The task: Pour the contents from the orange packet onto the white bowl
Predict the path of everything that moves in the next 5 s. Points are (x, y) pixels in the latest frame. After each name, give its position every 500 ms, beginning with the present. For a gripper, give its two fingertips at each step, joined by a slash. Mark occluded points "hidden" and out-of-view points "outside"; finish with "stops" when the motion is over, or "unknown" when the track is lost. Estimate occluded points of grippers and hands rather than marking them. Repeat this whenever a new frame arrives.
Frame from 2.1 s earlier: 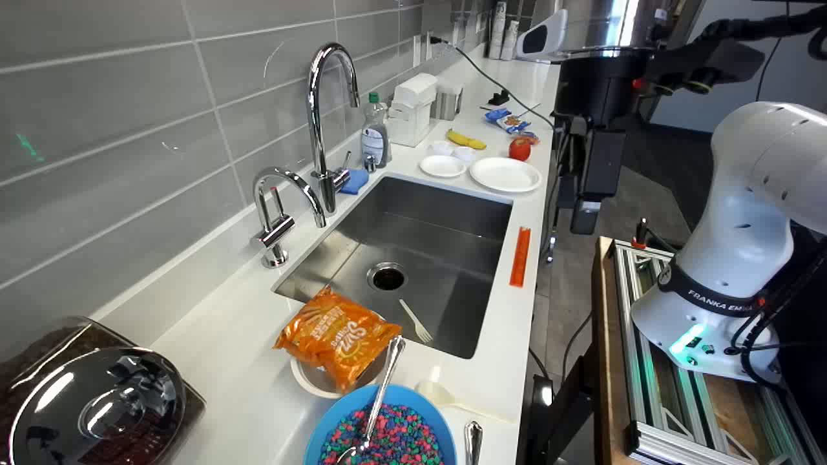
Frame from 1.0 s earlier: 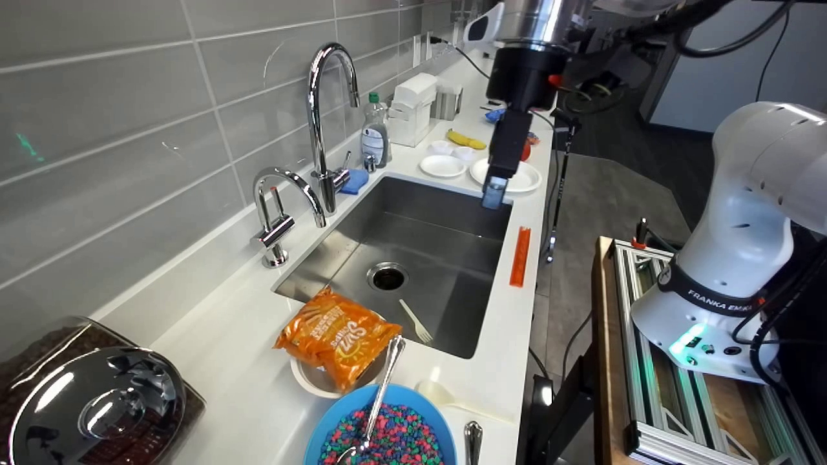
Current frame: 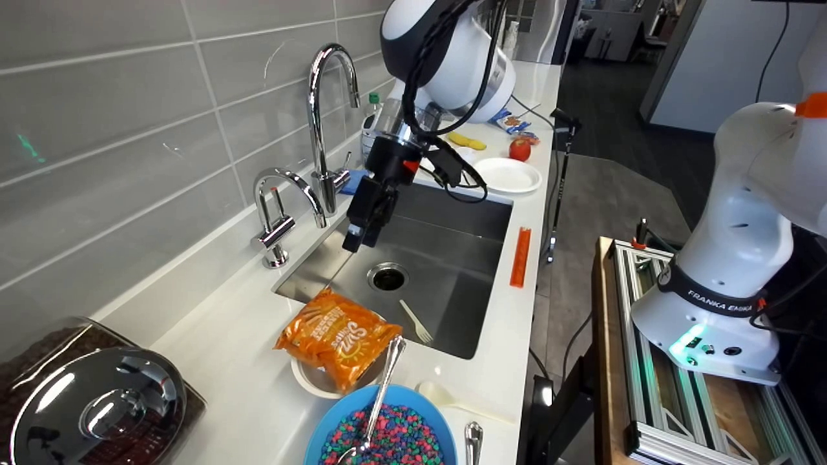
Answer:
orange chip packet: (337, 336) (337, 336) (337, 336) (337, 336) (337, 336) (337, 336) (335, 341) (332, 343) (327, 343) (317, 337) (310, 329)
gripper: (368, 245)/(352, 251) (366, 242)/(349, 247) (358, 236)/(340, 238) (353, 255)/(335, 258) (347, 280)/(330, 283) (333, 290)/(321, 293) (322, 294)/(321, 295) (319, 296)/(319, 296) (309, 294)/(308, 294) (300, 282)/(299, 282) (293, 272)/(293, 272)

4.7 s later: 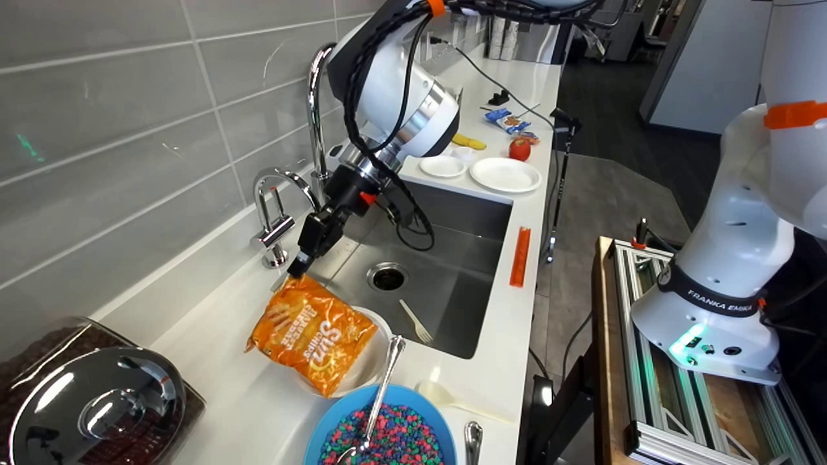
orange chip packet: (313, 335) (307, 325) (305, 323) (305, 317) (305, 312) (303, 306) (298, 299) (293, 295) (288, 290) (278, 284) (258, 287)
gripper: (296, 277)/(296, 277) (291, 270)/(291, 270) (291, 271)/(290, 271) (297, 272)/(297, 272) (295, 258)/(295, 258) (293, 251)/(293, 250) (289, 243)/(289, 243) (288, 236)/(287, 236) (286, 231)/(286, 230) (282, 224)/(281, 223) (261, 227)/(260, 227)

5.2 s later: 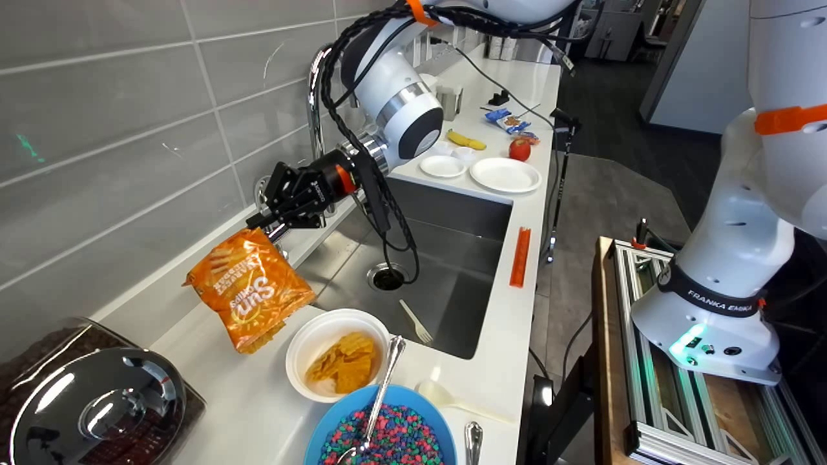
orange chip packet: (248, 289) (240, 300) (236, 307) (228, 323) (230, 329) (235, 329) stops
gripper: (253, 230)/(252, 229) (242, 240)/(241, 239) (237, 248)/(236, 247) (222, 262)/(221, 262) (219, 274)/(216, 273) (227, 275)/(200, 266) (241, 270)/(189, 254) (251, 266)/(197, 254) (278, 269)/(223, 267) (317, 251)/(268, 256) (355, 238)/(312, 249)

